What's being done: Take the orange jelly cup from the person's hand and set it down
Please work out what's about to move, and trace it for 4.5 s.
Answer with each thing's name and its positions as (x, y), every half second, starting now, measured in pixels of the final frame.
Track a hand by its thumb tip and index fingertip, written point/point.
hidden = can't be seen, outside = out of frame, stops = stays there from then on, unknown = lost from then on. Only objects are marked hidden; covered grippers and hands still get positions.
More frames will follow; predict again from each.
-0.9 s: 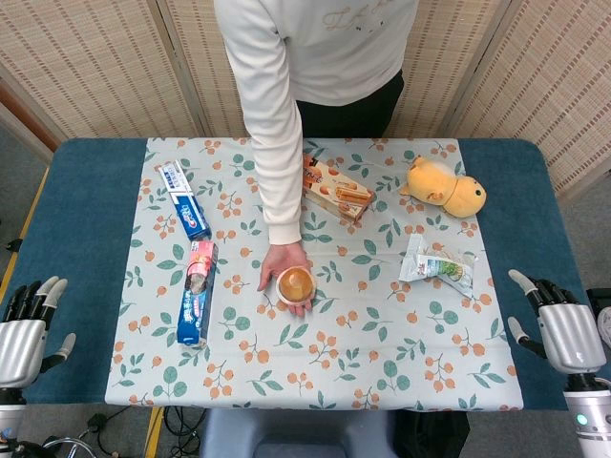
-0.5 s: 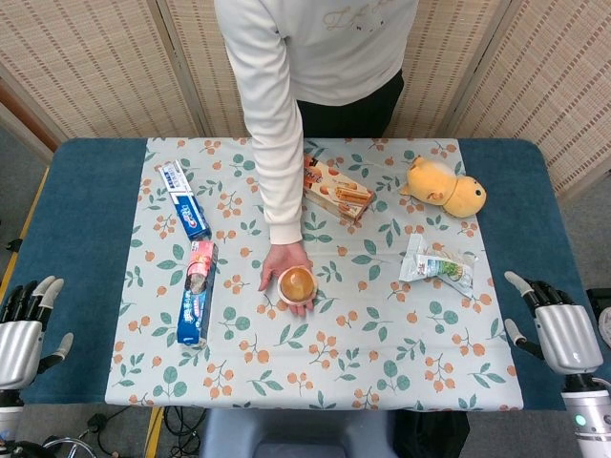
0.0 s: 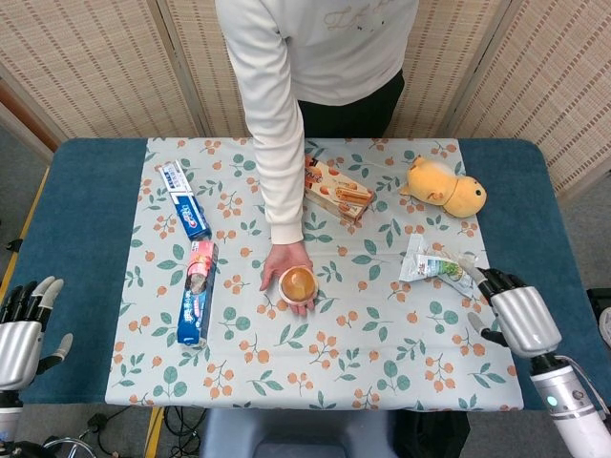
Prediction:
orange jelly cup: (298, 285) (297, 285) (296, 286) (296, 287) (294, 285) (315, 273) (357, 265) (366, 271) stops
left robot hand: (70, 336)/(61, 281) (64, 339)/(54, 283) (58, 343)/(47, 288) (52, 347)/(39, 292) (46, 350)/(32, 295) (46, 348)/(33, 294) (53, 345)/(41, 290) (57, 343)/(46, 288) (61, 340)/(51, 285) (65, 337)/(56, 282)
right robot hand: (471, 315)/(460, 260) (381, 308)/(353, 259) (334, 305)/(306, 259) (303, 303)/(275, 263) (297, 298)/(273, 268) (318, 286)/(298, 259) (358, 278)/(341, 249) (375, 278)/(358, 247) (422, 272)/(405, 236) (478, 278)/(465, 241)

